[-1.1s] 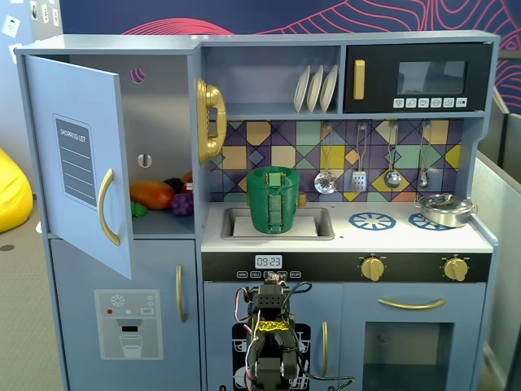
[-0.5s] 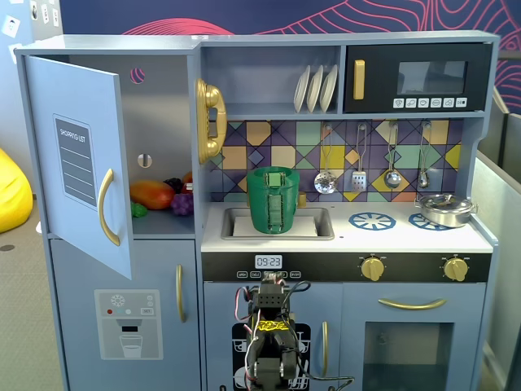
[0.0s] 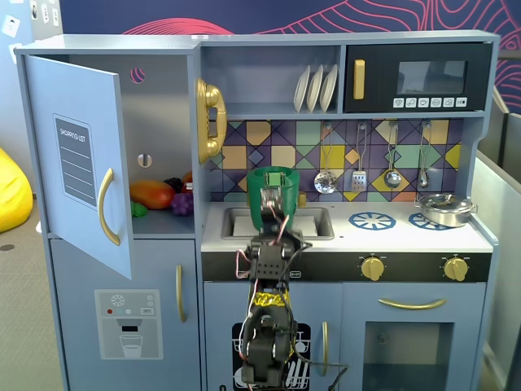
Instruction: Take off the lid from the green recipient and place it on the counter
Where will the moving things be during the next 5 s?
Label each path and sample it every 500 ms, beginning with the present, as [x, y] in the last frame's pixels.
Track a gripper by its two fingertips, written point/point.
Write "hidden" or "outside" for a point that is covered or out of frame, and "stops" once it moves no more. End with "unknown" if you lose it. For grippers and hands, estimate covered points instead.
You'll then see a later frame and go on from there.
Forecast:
green lid: [274, 177] [274, 177] [274, 177] [274, 177] [274, 177] [274, 177] [274, 171] [296, 165] [338, 171] [362, 199] [365, 218]
black robot gripper: [268, 214]/[276, 214] [268, 202]/[280, 202] [267, 190]/[285, 190] [267, 180]/[288, 180] [268, 177]/[288, 177] [268, 177]/[284, 177] [267, 172]/[282, 172] [286, 166]/[300, 167] [323, 174]/[338, 176] [345, 201]/[360, 203] [348, 218]/[364, 221]

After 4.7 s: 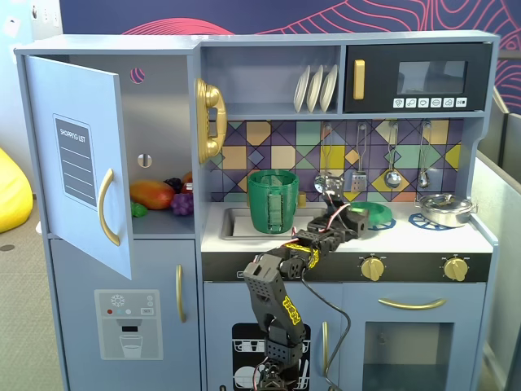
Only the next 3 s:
green lid: [366, 214] [365, 221] [363, 226] stops
black robot gripper: [349, 215]/[364, 218] [347, 220]/[365, 223] [340, 219]/[359, 224] [302, 209]/[319, 212] [271, 227]/[284, 228] [270, 260]/[279, 260] [270, 283]/[278, 283]

